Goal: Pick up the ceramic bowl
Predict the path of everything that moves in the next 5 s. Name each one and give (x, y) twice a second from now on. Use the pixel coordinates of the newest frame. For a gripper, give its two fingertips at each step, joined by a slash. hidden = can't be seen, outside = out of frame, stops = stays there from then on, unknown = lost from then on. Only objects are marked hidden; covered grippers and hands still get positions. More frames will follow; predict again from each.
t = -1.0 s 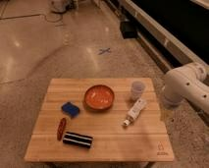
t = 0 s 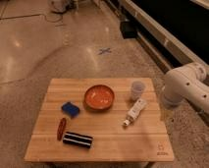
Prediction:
robot's right gripper: (160, 118)/(155, 99) (160, 118)/(155, 99) (160, 118)/(155, 99) (160, 118)/(155, 99) (147, 118)/(141, 99) (129, 111)/(123, 95) (120, 109)/(114, 94) (111, 110)/(105, 95) (107, 113)/(100, 99) (103, 110)/(100, 105) (102, 107)/(102, 106)

